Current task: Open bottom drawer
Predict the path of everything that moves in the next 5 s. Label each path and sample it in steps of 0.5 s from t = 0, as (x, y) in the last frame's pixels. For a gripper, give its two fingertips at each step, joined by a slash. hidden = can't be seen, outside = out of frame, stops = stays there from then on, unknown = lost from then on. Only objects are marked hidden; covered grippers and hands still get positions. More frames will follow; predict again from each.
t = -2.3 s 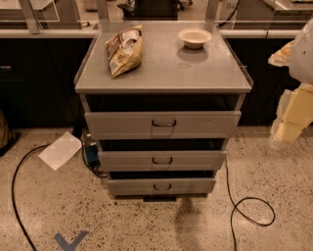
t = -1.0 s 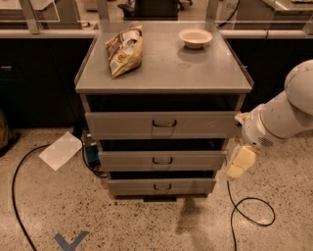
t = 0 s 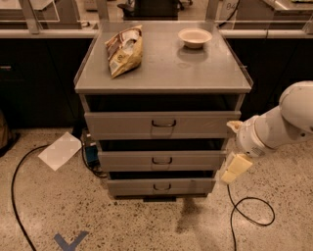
white gripper with yellow fingers: (227, 124)/(222, 182) (218, 130)/(213, 187) (215, 134)/(211, 187) (211, 141)/(207, 194) (206, 149)/(204, 200) (201, 162)/(200, 213) (201, 171)/(200, 220) (200, 177)/(199, 224) (193, 183)/(192, 228) (185, 189)/(185, 233) (184, 189)/(182, 232)

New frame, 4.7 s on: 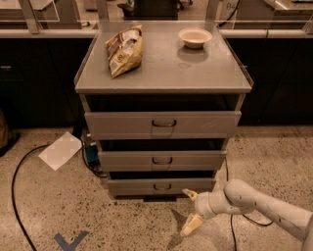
white gripper with yellow fingers: (183, 191)/(182, 234) (185, 189)/(182, 231) (187, 187)/(181, 228) (188, 184)/(179, 224) (186, 179)/(177, 217) (185, 176)/(175, 212) (185, 175)/(175, 211) (184, 176)/(173, 211) (186, 174)/(173, 207) stops

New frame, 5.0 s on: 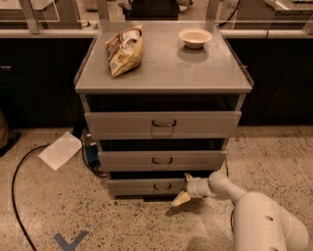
grey drawer with dark handle: (161, 185) (161, 186) (161, 187) (161, 188) (161, 189) (161, 190) (161, 191) (161, 192) (161, 194) (161, 194) (161, 196)
white gripper with yellow fingers: (185, 174)/(172, 205) (186, 175)/(171, 207) (185, 176)/(171, 208) (185, 177)/(171, 209) (186, 178)/(171, 210) (186, 180)/(171, 212) (186, 182)/(171, 214) (186, 183)/(172, 215) (186, 186)/(172, 217) (186, 187)/(172, 218) (184, 189)/(172, 221)

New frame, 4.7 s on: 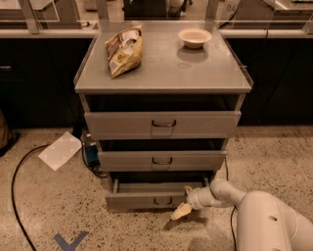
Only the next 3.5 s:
grey drawer with dark handle: (161, 195) (161, 197) (162, 202) (162, 206) (162, 206) (162, 210) stops
white gripper with yellow fingers: (185, 187)/(172, 219) (184, 190)/(172, 222) (182, 198)/(172, 228) (181, 203)/(172, 233) (182, 205)/(172, 238) (185, 216)/(175, 247) (185, 219)/(174, 249) (187, 218)/(175, 249)

